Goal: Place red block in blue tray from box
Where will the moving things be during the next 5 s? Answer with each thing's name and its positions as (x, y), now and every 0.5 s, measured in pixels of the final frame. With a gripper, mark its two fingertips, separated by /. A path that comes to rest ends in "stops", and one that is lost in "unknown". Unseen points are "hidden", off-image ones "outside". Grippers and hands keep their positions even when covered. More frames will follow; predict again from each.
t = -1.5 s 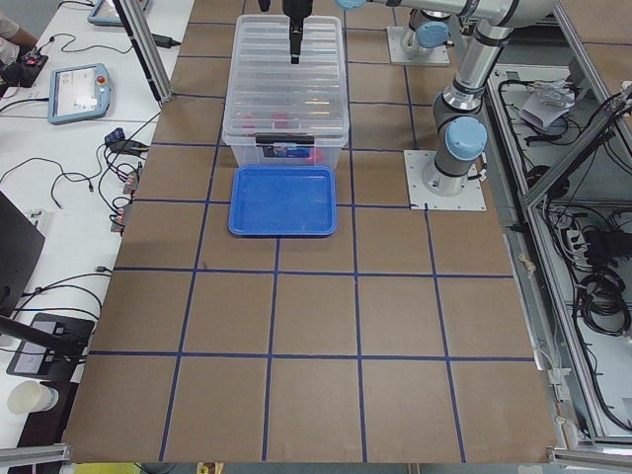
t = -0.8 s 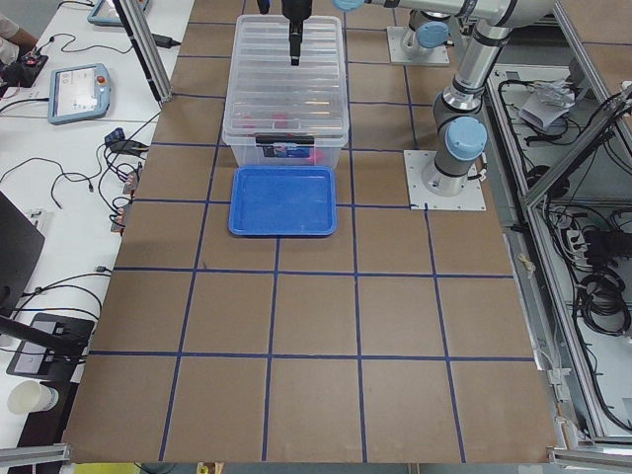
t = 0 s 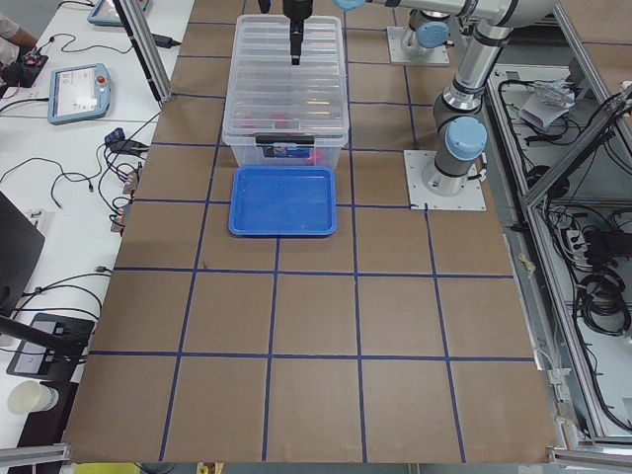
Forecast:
clear plastic box lid: (287, 76) (287, 76) (287, 75) (287, 75) (287, 75) (287, 73) (287, 71) (287, 66) (287, 57) (288, 50) (288, 44)
robot's right gripper: outside (297, 0)/outside (295, 9)/outside (295, 18)/(300, 5) (295, 22)/(300, 8) (295, 24)/(299, 11) (294, 23)/(298, 10) (293, 17)/(297, 4) (292, 8)/outside (292, 3)/outside outside

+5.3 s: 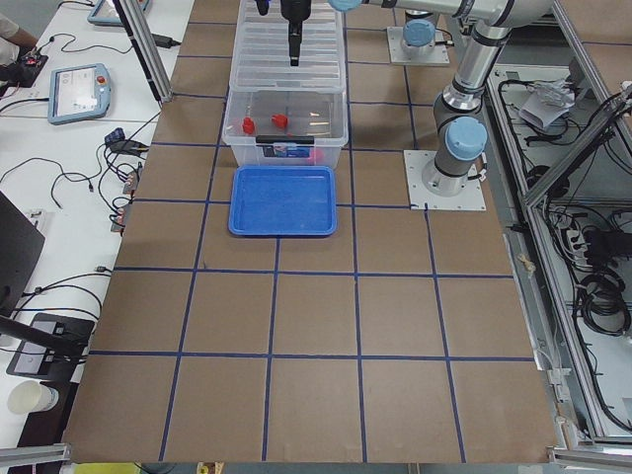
red block: hidden hidden hidden hidden hidden hidden hidden hidden hidden (280, 102) (281, 135)
robot's left gripper: (295, 68)/(296, 48) (295, 75)/(296, 55) (286, 104)/(288, 85) (288, 125)/(291, 106) (291, 137)/(295, 119) (288, 147)/(293, 129) (292, 150)/(295, 136) (291, 147)/(293, 139) (284, 132)/(285, 125) (280, 105)/(281, 98) (278, 133)/(277, 124)

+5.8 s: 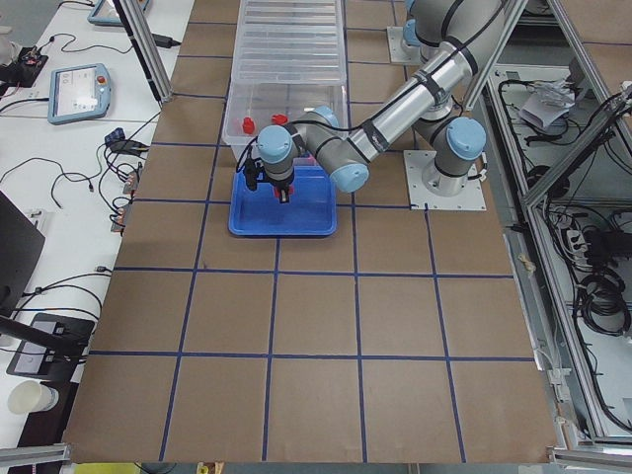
red block: (283, 192) (285, 197) (286, 202) stops
robot's left gripper: (285, 196)/(284, 186) (285, 204)/(284, 194) (284, 199)/(283, 185) (288, 176)/(287, 152) (290, 140)/(291, 118) (303, 104)/(303, 84) (306, 81)/(306, 62) (302, 68)/(303, 49) (295, 60)/(297, 41) (299, 69)/(301, 50) (295, 72)/(297, 53)

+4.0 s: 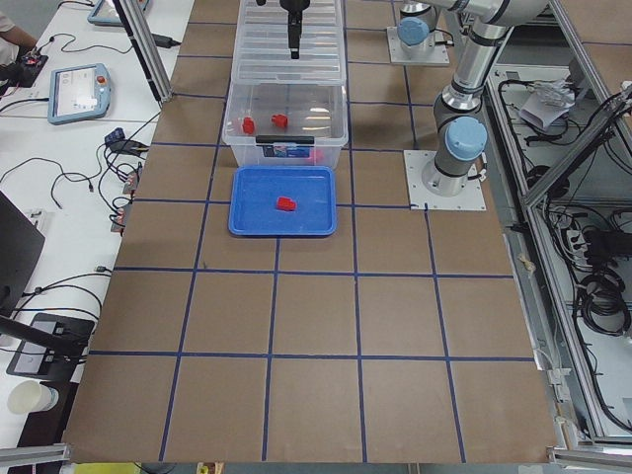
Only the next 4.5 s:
clear plastic box lid: (289, 36) (289, 38) (289, 41) (288, 48) (288, 59) (287, 70) (287, 75) stops
robot's left gripper: (295, 60)/(297, 41) (300, 70)/(301, 51) (295, 73)/(297, 54) stops
robot's right gripper: outside outside outside outside (292, 6)/outside (291, 15)/(296, 2) (291, 18)/(296, 5) (290, 12)/outside outside outside

